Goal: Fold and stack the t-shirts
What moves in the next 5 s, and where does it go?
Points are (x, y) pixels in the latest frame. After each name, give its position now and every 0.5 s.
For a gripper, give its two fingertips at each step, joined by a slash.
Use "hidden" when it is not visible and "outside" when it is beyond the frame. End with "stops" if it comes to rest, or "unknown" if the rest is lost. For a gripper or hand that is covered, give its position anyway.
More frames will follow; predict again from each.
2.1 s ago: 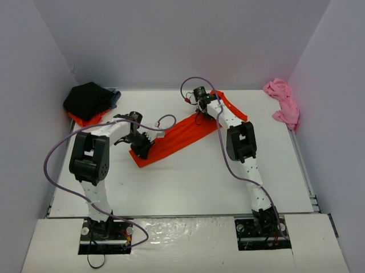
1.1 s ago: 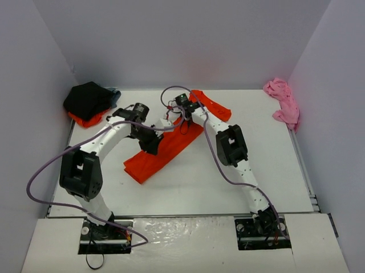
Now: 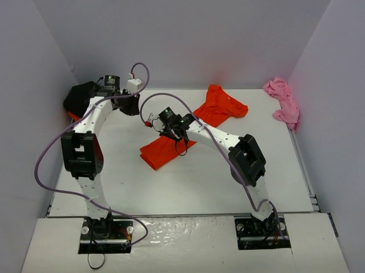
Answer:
orange t-shirt: (194, 126) (194, 126) (194, 126) (208, 132) (215, 136) stops
left gripper: (136, 115)/(138, 114) (130, 115)/(132, 114) (126, 116)/(128, 115) (125, 116)/(128, 115) (129, 117)/(131, 116) (133, 120)/(138, 118) (144, 121)/(147, 121) (149, 124)/(153, 124) (144, 130)/(150, 130) (138, 132)/(144, 133) (138, 132)/(143, 133)
right gripper: (174, 139)/(177, 138) (168, 150)/(172, 148) (158, 161)/(162, 160) (185, 182)/(189, 180) (213, 187)/(217, 186) (201, 169)/(206, 168) (201, 162)/(208, 162) (205, 167)/(217, 169) (199, 186)/(218, 189) (197, 200)/(215, 202) (198, 199)/(214, 201)

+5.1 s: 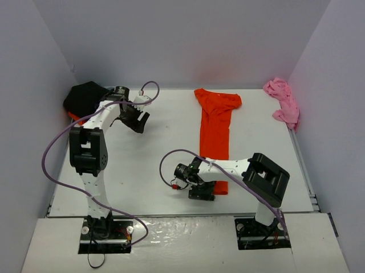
orange t-shirt: (216, 136) (215, 136) (215, 131) (215, 123) (216, 120) (216, 118) (217, 118) (217, 118) (217, 118) (215, 123) (210, 130)
right gripper: (198, 198)/(214, 200) (206, 191)/(211, 191) (204, 176)/(208, 176) (208, 146)/(212, 146) (212, 129)/(215, 128) (211, 123)/(215, 122) (207, 129)/(215, 130) (200, 143)/(213, 147) (197, 150)/(209, 155) (198, 156)/(206, 159) (201, 161)/(204, 161)

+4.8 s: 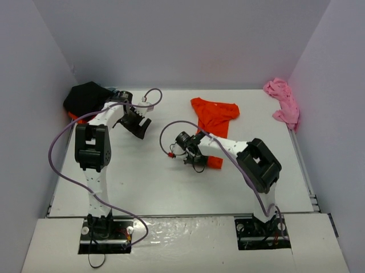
orange t-shirt: (213, 130) (207, 131) (205, 134) (204, 131) (204, 123) (204, 121) (199, 122) (192, 134) (190, 137) (189, 136) (190, 132)
right gripper: (201, 163)/(205, 163) (200, 159)/(204, 159) (207, 125)/(210, 123) (206, 123)/(208, 122) (204, 114)/(207, 113) (203, 115)/(206, 114) (194, 134)/(197, 134) (190, 151)/(194, 151) (189, 134)/(192, 134) (188, 127)/(191, 126) (191, 127)/(196, 126)

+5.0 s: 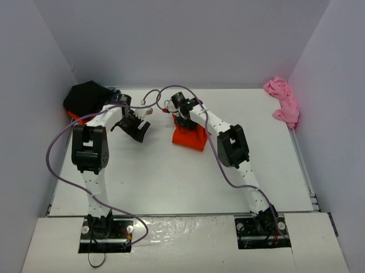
orange t-shirt: (190, 133) (197, 123) stops
left gripper: (137, 141)/(142, 143) (137, 142)/(142, 144) (138, 141)/(143, 143) (138, 139)/(143, 141) (138, 139)/(143, 141) (146, 133)/(151, 133) (156, 125)/(162, 123) (167, 117)/(172, 113) (178, 118)/(181, 115) (176, 119)/(177, 110) (164, 109)/(168, 104)
right gripper: (191, 129)/(194, 128) (195, 90)/(211, 98) (193, 102)/(205, 106) (189, 125)/(195, 123) (190, 126)/(196, 124) (198, 126)/(204, 126) (207, 126)/(215, 128) (217, 126)/(226, 130) (219, 126)/(225, 129) (225, 129)/(226, 130) (220, 129)/(221, 131)

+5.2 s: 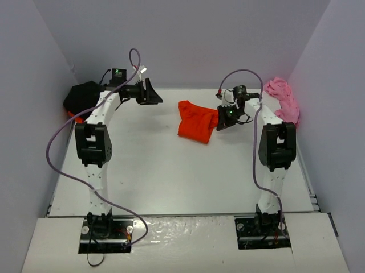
orange t-shirt: (199, 121) (199, 121) (199, 122) (198, 123) (191, 122) (186, 123) (186, 124) (186, 124) (183, 123) (182, 123) (179, 120)
left gripper: (158, 104)/(163, 101) (158, 117)/(161, 115) (162, 118)/(166, 115) (168, 120)/(170, 117) (169, 117)/(172, 112) (167, 120)/(170, 115) (163, 125)/(167, 121) (173, 128)/(179, 124) (180, 121)/(182, 119) (180, 122)/(182, 121) (176, 118)/(178, 116)
right gripper: (217, 130)/(218, 131) (222, 127)/(224, 127) (229, 125)/(231, 126) (222, 125)/(224, 126) (209, 120)/(211, 120) (205, 121)/(207, 121) (205, 121)/(207, 121) (204, 122)/(206, 122) (200, 122)/(202, 122) (199, 123)/(200, 123) (205, 124)/(207, 124)

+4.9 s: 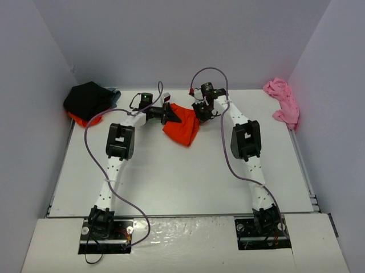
orange t-shirt: (182, 124) (172, 109) (167, 99) (156, 96) (140, 97) (117, 90) (105, 95) (92, 94) (89, 94) stops
left gripper: (180, 123)/(182, 121) (167, 105)/(169, 104) (163, 95)/(165, 93) (154, 92)/(157, 90) (141, 93)/(144, 91) (116, 87)/(119, 86) (102, 93)/(105, 91) (81, 96)/(84, 94) (74, 96)/(81, 94) (80, 107)/(90, 104) (89, 128)/(99, 125)
right gripper: (200, 123)/(201, 123) (221, 126)/(222, 126) (215, 128)/(216, 128) (213, 128)/(214, 128) (214, 126)/(215, 126) (214, 126)/(216, 126) (213, 126)/(214, 126) (204, 129)/(206, 130) (200, 131)/(201, 132) (205, 132)/(209, 132) (217, 131)/(225, 130)

